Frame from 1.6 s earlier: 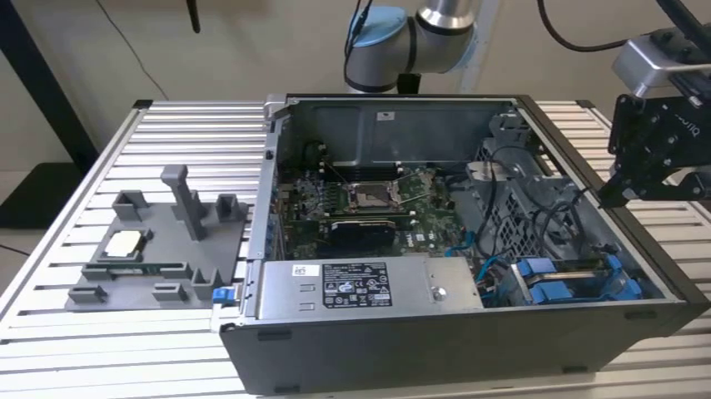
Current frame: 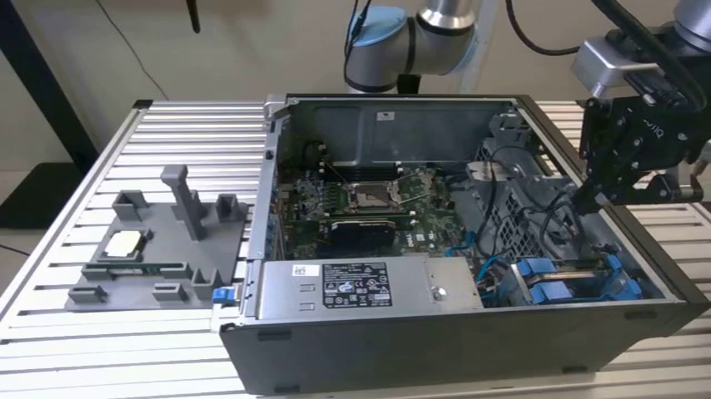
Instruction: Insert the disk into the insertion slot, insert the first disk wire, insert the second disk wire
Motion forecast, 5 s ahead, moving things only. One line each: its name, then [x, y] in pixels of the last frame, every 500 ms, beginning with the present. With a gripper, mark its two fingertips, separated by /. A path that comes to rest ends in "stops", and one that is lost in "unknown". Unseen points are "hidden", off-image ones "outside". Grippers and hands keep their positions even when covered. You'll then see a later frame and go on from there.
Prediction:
gripper: [581, 205]/[584, 210] [575, 210]/[578, 215] [572, 215]/[575, 220] [576, 217]/[579, 222] [575, 221]/[578, 226] [574, 226]/[577, 231] [573, 231]/[577, 236] [574, 237]/[578, 242] stops

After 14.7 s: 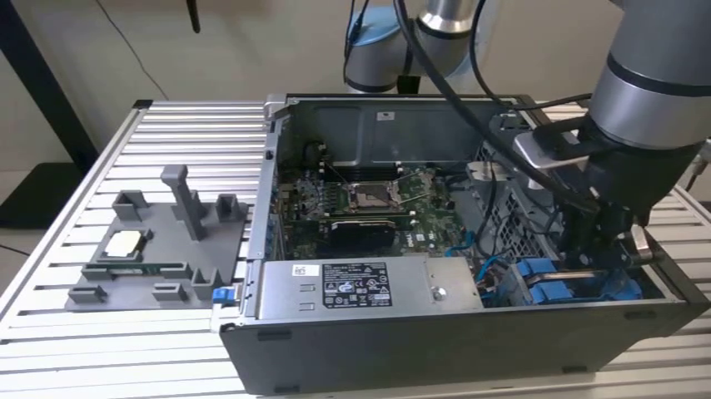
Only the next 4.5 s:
gripper: [567, 251]/[577, 267] [571, 245]/[582, 261] [574, 245]/[585, 261] [577, 246]/[587, 262] [582, 239]/[592, 255] [585, 232]/[597, 248] [586, 227]/[597, 244] [580, 215]/[589, 231] [584, 204]/[593, 220] [588, 197]/[598, 214]

